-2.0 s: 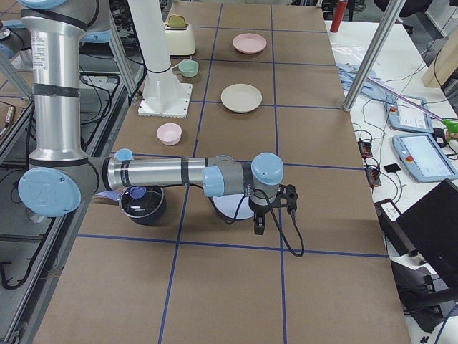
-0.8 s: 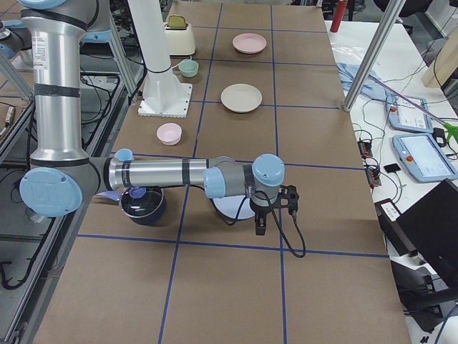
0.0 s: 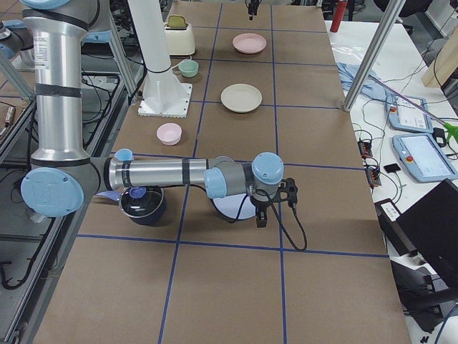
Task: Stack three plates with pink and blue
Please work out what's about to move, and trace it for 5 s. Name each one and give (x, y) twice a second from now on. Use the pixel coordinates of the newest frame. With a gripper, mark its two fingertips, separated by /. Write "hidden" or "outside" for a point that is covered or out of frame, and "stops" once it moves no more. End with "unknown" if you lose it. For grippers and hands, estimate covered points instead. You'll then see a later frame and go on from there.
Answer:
pink plate: (249, 43) (249, 43) (249, 44) (249, 45) (247, 50) (245, 63) (242, 76) (241, 88) (241, 93) stops
robot's left gripper: (252, 18)/(248, 22) (250, 28)/(246, 32) (251, 33)/(248, 37) (248, 39)/(247, 40) (250, 39)/(250, 39) (251, 48)/(251, 48) (241, 72)/(242, 72) (239, 79)/(239, 79) (240, 80)/(240, 81) (241, 75)/(241, 77) (242, 71)/(243, 74)
robot's right gripper: (258, 198)/(259, 222) (256, 197)/(258, 220) (255, 197)/(258, 221) (255, 198)/(257, 221) (256, 197)/(258, 220) (255, 196)/(258, 219) (254, 196)/(257, 219) (253, 195)/(256, 218) (251, 196)/(255, 218) (248, 194)/(251, 216) (236, 206)/(239, 227)

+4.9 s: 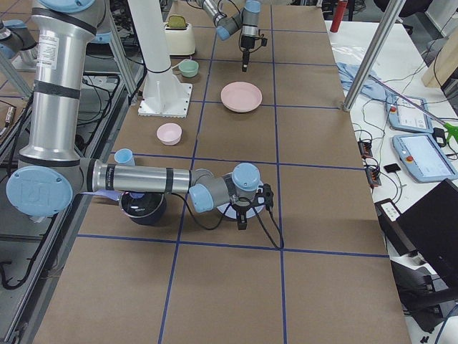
light blue plate: (239, 195) (239, 195) (239, 195) (239, 191) (240, 183) (240, 161) (240, 126) (240, 90) stops
robot's left gripper: (242, 72)/(242, 74) (243, 71)/(244, 73) (243, 71)/(244, 73) (243, 71)/(244, 73) (243, 71)/(244, 73) (243, 71)/(244, 73) (247, 67)/(247, 69) (257, 56)/(256, 58) stops
robot's right gripper: (238, 203)/(240, 225) (238, 210)/(241, 230) (244, 207)/(247, 226) (245, 207)/(248, 225) (245, 210)/(246, 214) (250, 174)/(250, 175) (248, 122)/(247, 123) (233, 102)/(232, 103) (231, 100)/(231, 101) (233, 101)/(233, 102) (235, 102)/(234, 104)

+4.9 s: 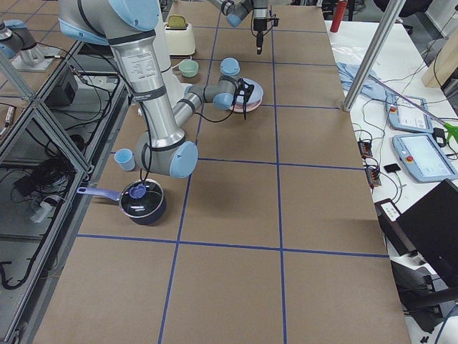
robot's left gripper: (258, 54)/(257, 56) (257, 54)/(256, 56) (257, 42)/(253, 45) (260, 21)/(254, 26) (264, 2)/(257, 9) outside/(257, 6) outside/(257, 5) outside/(257, 5) outside/(257, 5) outside/(257, 3) outside/(258, 0)
robot's right gripper: (234, 102)/(234, 103) (242, 100)/(237, 110) (251, 126)/(244, 142) (249, 168)/(247, 186) (250, 204)/(250, 226) (247, 214)/(248, 238) (246, 213)/(248, 237) (248, 214)/(250, 238) (249, 214)/(250, 237) (254, 208)/(255, 232) (254, 201)/(255, 225)

